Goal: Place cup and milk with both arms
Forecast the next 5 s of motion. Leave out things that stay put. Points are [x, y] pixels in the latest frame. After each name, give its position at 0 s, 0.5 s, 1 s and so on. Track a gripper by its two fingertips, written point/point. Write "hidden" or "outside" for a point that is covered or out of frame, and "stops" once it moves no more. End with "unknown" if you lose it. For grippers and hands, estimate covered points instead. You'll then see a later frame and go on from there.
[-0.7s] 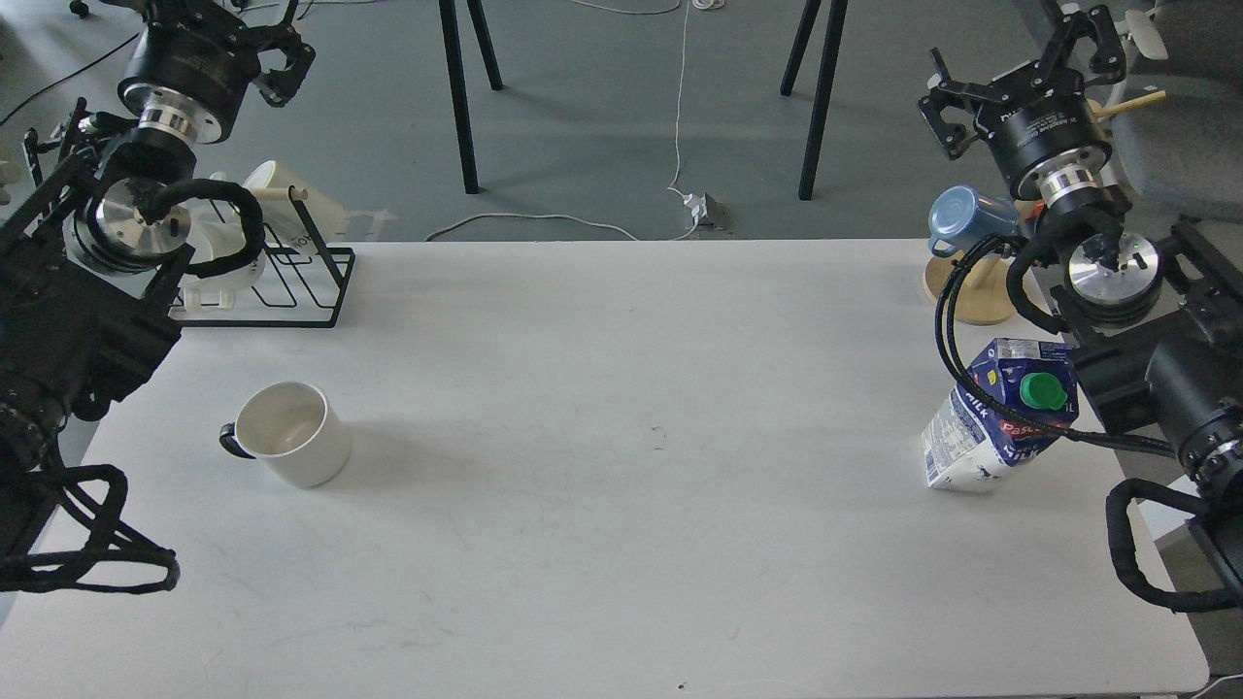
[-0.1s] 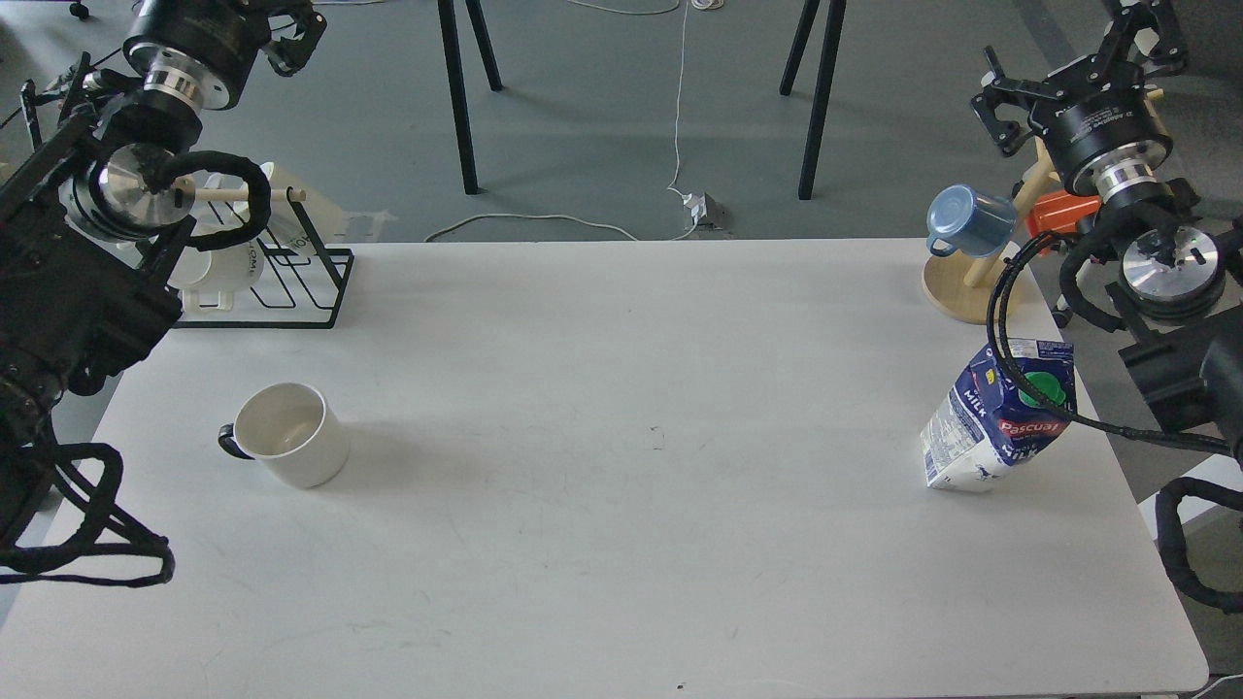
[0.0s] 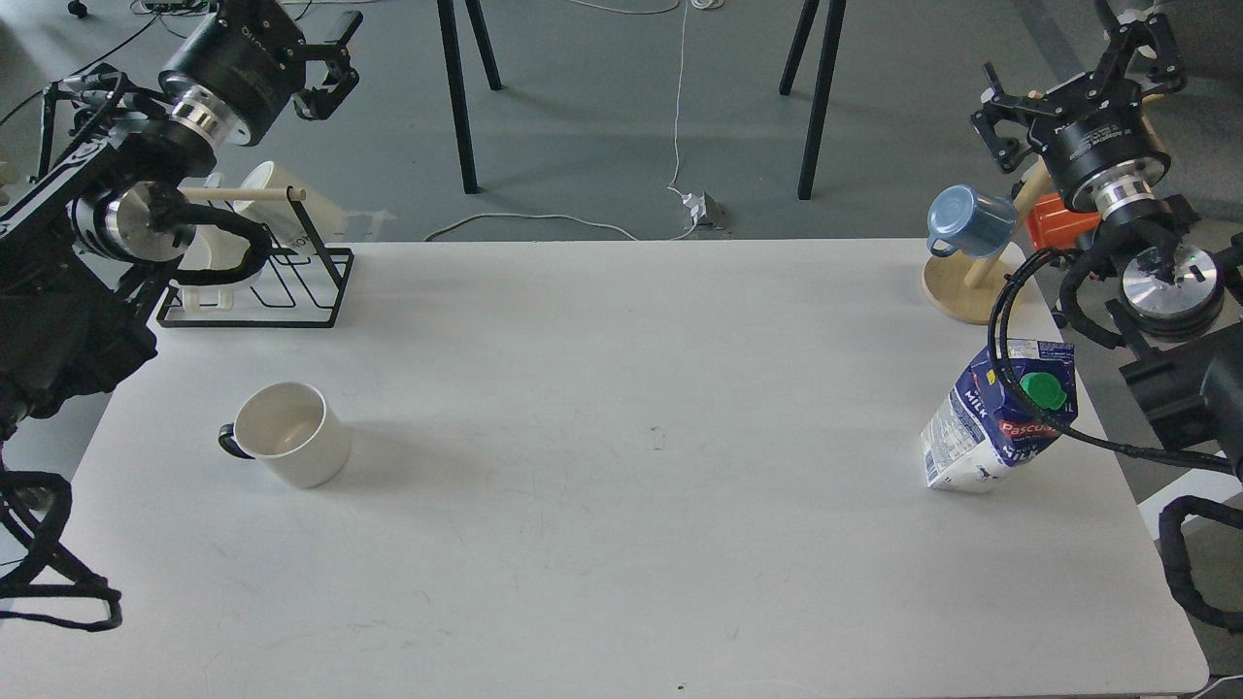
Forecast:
white mug with black handle: [291, 433] [291, 433] [291, 433] [296, 435] [311, 434] [417, 384] [593, 390] [652, 437] [649, 446] stops
robot's left gripper: outside/[363, 43] [330, 190]/[292, 228] [274, 374]/[213, 363] [273, 415]/[239, 407] [268, 432]/[266, 431] [333, 358]/[332, 358] [618, 354]/[617, 353] [633, 422]/[626, 415] [661, 378]/[614, 350] outside/[449, 85] [169, 20]/[271, 83]
robot's right gripper: [1079, 13]/[979, 69] [1062, 6]/[953, 65] [1126, 16]/[1008, 70] [1142, 12]/[1021, 66] [1125, 22]/[1008, 77] [1145, 15]/[1025, 70] [1170, 4]/[1046, 60] [1177, 3]/[1052, 60] [1189, 28]/[1064, 83] outside/[1198, 209] [1157, 454]/[1048, 464]

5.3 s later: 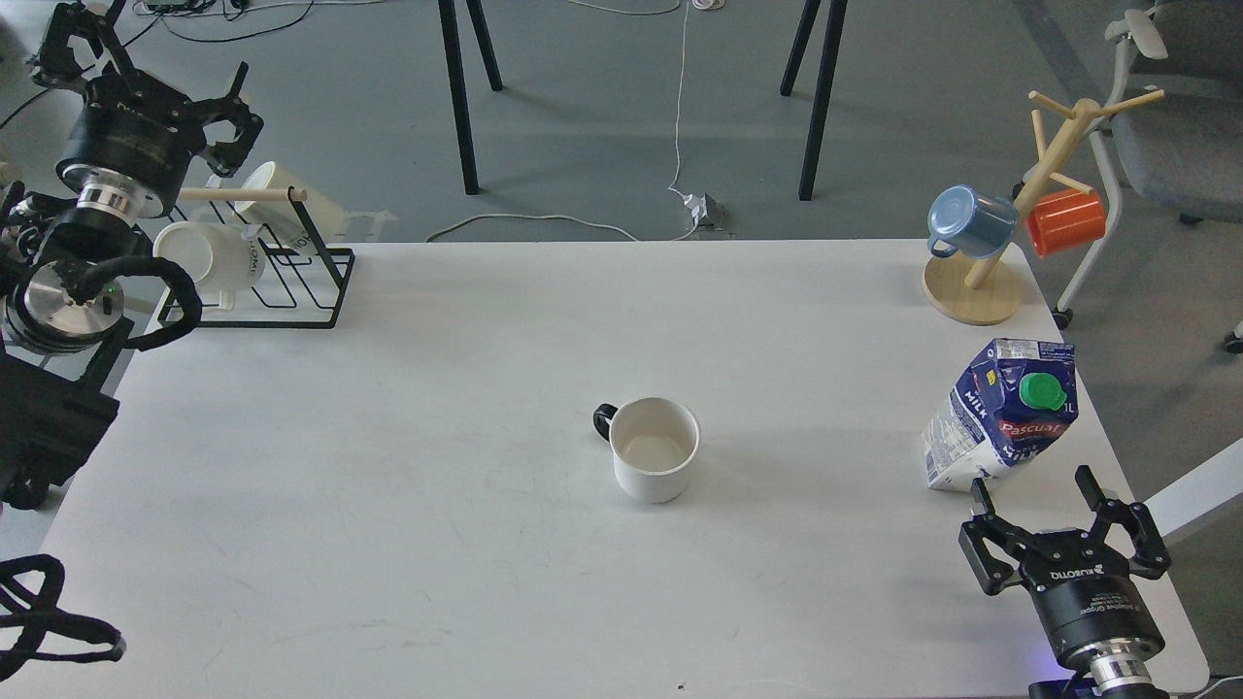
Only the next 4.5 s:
blue and white milk carton: [996, 415] [996, 415] [995, 415] [965, 409] [829, 407] [743, 403] [734, 411] [748, 419] [765, 433] [765, 433]
robot's left gripper: [153, 20]/[255, 85] [135, 19]/[239, 85] [127, 41]/[230, 105] [116, 53]/[218, 116] [88, 52]/[191, 116] [79, 59]/[182, 123] [84, 70]/[186, 133] [81, 69]/[184, 132] [87, 73]/[189, 135] [93, 70]/[194, 132]
robot's right gripper: [1066, 468]/[970, 478] [1055, 440]/[966, 450] [1031, 421]/[978, 426] [988, 407]/[937, 416] [856, 383]/[823, 396] [748, 366]/[718, 385] [747, 409]/[717, 430] [780, 415]/[712, 461] [825, 456]/[756, 509] [1017, 395]/[937, 446]

